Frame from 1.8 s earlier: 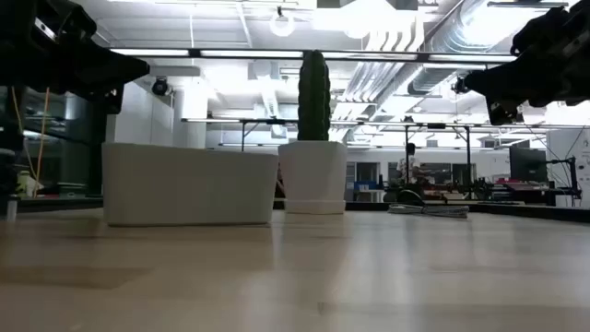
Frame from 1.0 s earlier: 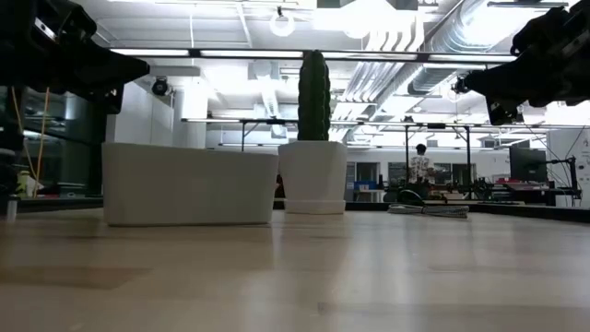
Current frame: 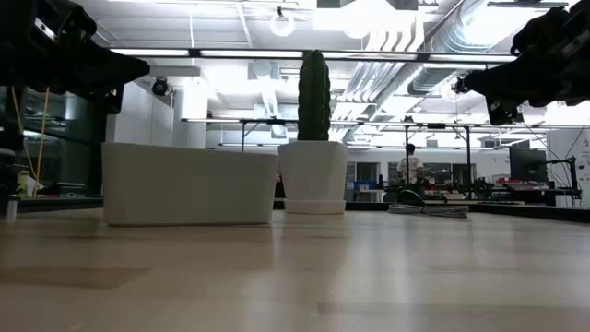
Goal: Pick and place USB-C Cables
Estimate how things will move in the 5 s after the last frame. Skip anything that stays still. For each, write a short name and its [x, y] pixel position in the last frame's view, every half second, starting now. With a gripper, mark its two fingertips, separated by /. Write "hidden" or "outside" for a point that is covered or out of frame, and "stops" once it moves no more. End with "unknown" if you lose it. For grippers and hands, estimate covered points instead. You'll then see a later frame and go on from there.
robot's left gripper: [148, 68]/[148, 67] [148, 68]/[148, 67] [148, 68]/[148, 67] [148, 68]/[148, 67] [147, 36]/[147, 35] [147, 27]/[146, 26] outside outside [206, 49]/[206, 49] [167, 134]/[167, 134] [154, 179]/[154, 179]

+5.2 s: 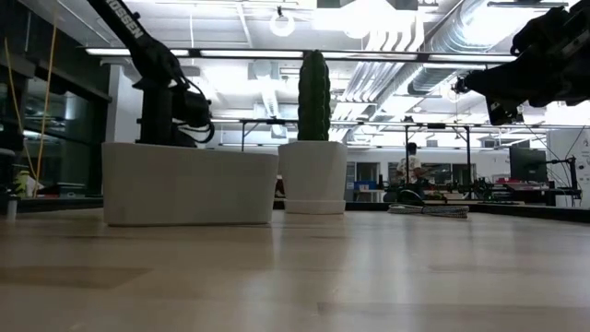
black coiled cable: hidden hidden hidden hidden hidden hidden hidden hidden hidden [207, 66] [218, 30]
robot's left gripper: [152, 192]/[152, 192] [152, 194]/[154, 194] [151, 193]/[161, 194] [149, 196]/[163, 197] [152, 205]/[165, 208] [155, 207]/[163, 209] [159, 208]/[159, 208] [159, 208]/[159, 208] [193, 151]/[194, 151] [203, 58]/[203, 58] [218, 34]/[218, 33]

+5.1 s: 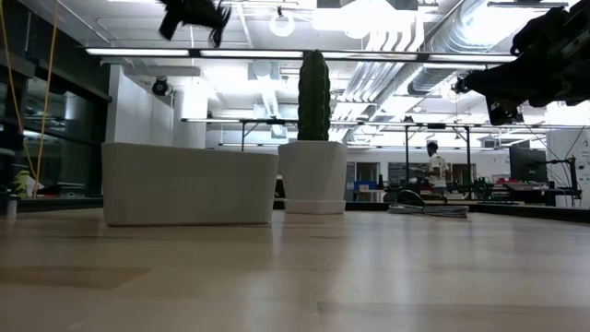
black coiled cable: [219, 25] hidden hidden [217, 57] [212, 98] [206, 152] hidden hidden hidden hidden hidden
robot's left gripper: [224, 23]/[225, 23] outside outside [222, 39]/[222, 39] [205, 114]/[205, 114] [197, 170]/[197, 170] [200, 208]/[200, 208] [199, 215]/[198, 215] stops

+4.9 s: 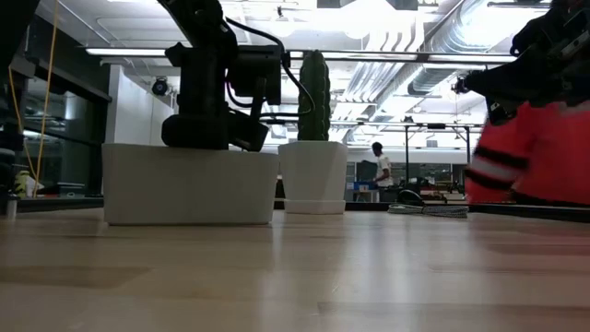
robot's left gripper: [200, 215]/[197, 216] [204, 189]/[201, 185] [220, 96]/[217, 78] [253, 50]/[255, 31] [274, 11]/outside [276, 8]/outside outside outside outside outside outside

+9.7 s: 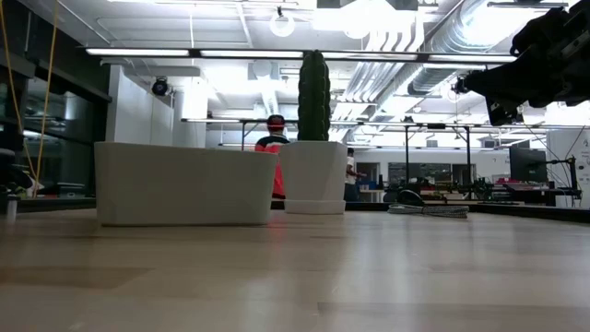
grey coiled cable: hidden hidden hidden hidden hidden hidden hidden [227, 18] [203, 89] hidden hidden
robot's left gripper: outside outside outside outside outside outside outside outside [216, 94]/[216, 94] [199, 161]/[199, 161] [190, 198]/[190, 198]

